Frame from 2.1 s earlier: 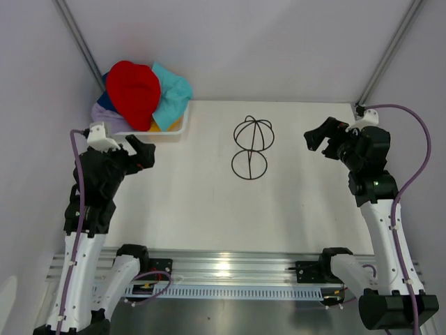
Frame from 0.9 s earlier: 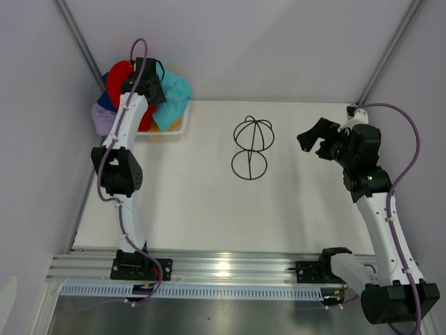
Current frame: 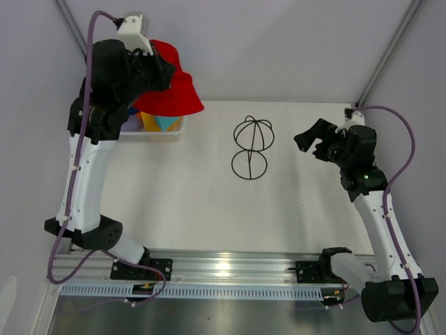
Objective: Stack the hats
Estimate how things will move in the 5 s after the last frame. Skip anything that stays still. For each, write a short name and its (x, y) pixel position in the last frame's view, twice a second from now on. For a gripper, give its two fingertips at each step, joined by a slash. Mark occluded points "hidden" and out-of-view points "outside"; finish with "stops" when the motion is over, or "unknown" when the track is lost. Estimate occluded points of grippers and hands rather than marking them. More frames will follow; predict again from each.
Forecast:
red bucket hat: (167, 84) (254, 100) (259, 133) (251, 140) (259, 141) (257, 142) (257, 144) (255, 147) stops
robot's left gripper: (174, 67)/(174, 67) (258, 87)/(258, 87) (268, 123)/(268, 123) (244, 141)/(244, 141) (242, 133)/(249, 135) (207, 128)/(226, 129) (204, 135)/(224, 139) (168, 114)/(189, 112) (185, 100)/(205, 106) (187, 95)/(201, 106) (184, 95)/(185, 96)
robot's right gripper: (296, 137)/(316, 144) (309, 141)/(326, 154) (311, 145)/(326, 160) (304, 144)/(318, 157) (295, 139)/(309, 150) (281, 127)/(294, 137) (275, 120)/(277, 123) (277, 126)/(277, 126) (281, 128)/(290, 137) (316, 115)/(327, 125) (316, 119)/(328, 128)

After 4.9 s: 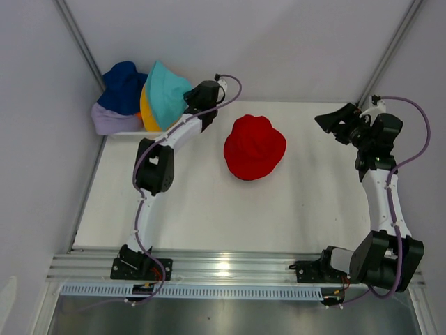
teal bucket hat: (167, 95) (171, 93) (208, 82) (228, 109) (241, 129) (249, 142) stops
robot's left gripper: (185, 94)/(188, 97) (181, 100)/(181, 100) (179, 40)/(179, 40) (243, 93)/(243, 93) (251, 117)/(251, 117) (240, 134)/(242, 135) (221, 118)/(234, 121) (216, 135)/(226, 135) (214, 137)/(224, 135) (216, 132)/(225, 129) (220, 132)/(229, 126)
robot's right gripper: (317, 117)/(329, 125) (316, 120)/(328, 128) (312, 117)/(324, 125) (315, 119)/(324, 129) (312, 127)/(320, 139) (289, 136)/(298, 147) (288, 114)/(299, 122) (277, 114)/(284, 122) (269, 119)/(272, 123) (273, 125)/(273, 125) (275, 130)/(275, 130)

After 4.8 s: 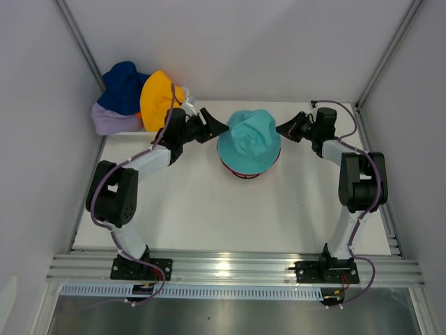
yellow bucket hat: (162, 103) (162, 103) (162, 103) (162, 103) (162, 103) (162, 103) (162, 103) (162, 103) (162, 103) (163, 104) (168, 90)
robot's left gripper: (220, 132)/(228, 127) (219, 136)/(228, 128) (225, 132)/(226, 131) (222, 137)/(222, 137) (222, 143)/(223, 143) (175, 97)/(194, 90) (161, 99)/(182, 95) (160, 115)/(179, 113) (165, 111)/(178, 110) (169, 111)/(169, 111) (167, 89)/(167, 89)
robot's right gripper: (275, 129)/(275, 129) (275, 131)/(275, 131) (274, 131)/(274, 131) (276, 132)/(276, 132) (275, 137)/(275, 137) (298, 105)/(314, 115) (315, 100)/(333, 110) (314, 111)/(332, 121) (315, 113)/(333, 123) (316, 111)/(336, 120) (303, 106)/(321, 113)

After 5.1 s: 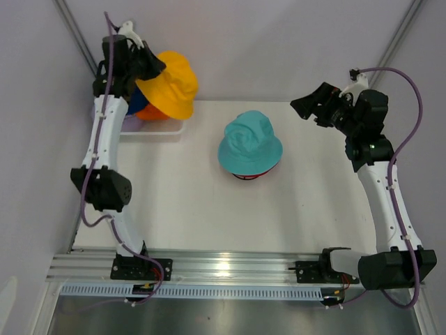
yellow bucket hat: (169, 84) (216, 87) (241, 104) (249, 123) (250, 136) (250, 138) stops
robot's left gripper: (165, 66)/(165, 66) (211, 56)/(211, 56) (255, 72)/(255, 72) (251, 103)/(251, 103) (233, 116)/(233, 116) (229, 123)/(229, 123) (221, 129)/(227, 127) (201, 144)/(211, 135) (217, 150)/(222, 139) (223, 143)/(223, 143) (224, 150)/(224, 150)
robot's right gripper: (293, 102)/(311, 108) (285, 95)/(300, 104) (316, 100)/(330, 113) (311, 109)/(325, 122) (286, 120)/(299, 130) (279, 123)/(293, 134) (275, 128)/(288, 138) (275, 125)/(285, 134) (275, 126)/(283, 134) (274, 125)/(281, 134) (275, 128)/(278, 132)

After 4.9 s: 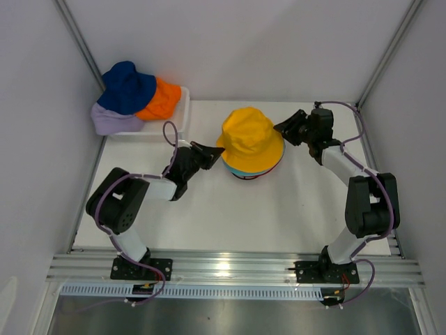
navy blue bucket hat: (125, 90) (125, 90) (125, 90) (125, 90) (125, 90) (125, 90) (124, 82) (122, 66) (120, 51) (198, 85) (249, 120)
robot's left gripper: (223, 149)/(223, 149) (227, 153)/(227, 153) (228, 156)/(228, 156) (204, 156)/(215, 148) (165, 112)/(184, 102) (129, 103)/(149, 93) (117, 89)/(135, 78) (125, 92)/(125, 92) (115, 68)/(115, 68) (185, 60)/(185, 60) (245, 117)/(245, 117)
robot's right gripper: (274, 127)/(279, 133) (276, 133)/(276, 133) (276, 136)/(276, 136) (279, 123)/(284, 127) (271, 118)/(282, 122) (273, 133)/(285, 136) (291, 116)/(306, 120) (287, 120)/(301, 124) (287, 118)/(300, 122) (296, 114)/(309, 120) (302, 131)/(314, 140)

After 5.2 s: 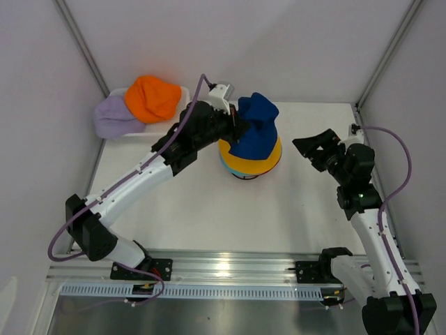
navy blue bucket hat: (254, 128) (251, 135) (252, 135) (251, 135) (249, 130) (248, 129) (249, 129) (246, 128) (244, 129) (245, 133) (247, 138)
robot's left gripper: (249, 124)/(249, 124) (241, 136)/(241, 136) (243, 134)/(243, 134) (240, 136)/(243, 136) (184, 116)/(199, 109) (207, 137)/(212, 126) (223, 130)/(223, 129) (211, 114)/(211, 114) (209, 136)/(209, 136) (217, 140)/(217, 140) (222, 144)/(222, 144)
robot's right gripper: (295, 140)/(305, 149) (284, 138)/(290, 149) (274, 141)/(278, 151) (273, 145)/(273, 145) (279, 135)/(279, 135) (277, 135)/(277, 135) (277, 135)/(277, 135) (280, 130)/(280, 130) (281, 132)/(281, 132) (281, 138)/(281, 138) (278, 146)/(278, 146)

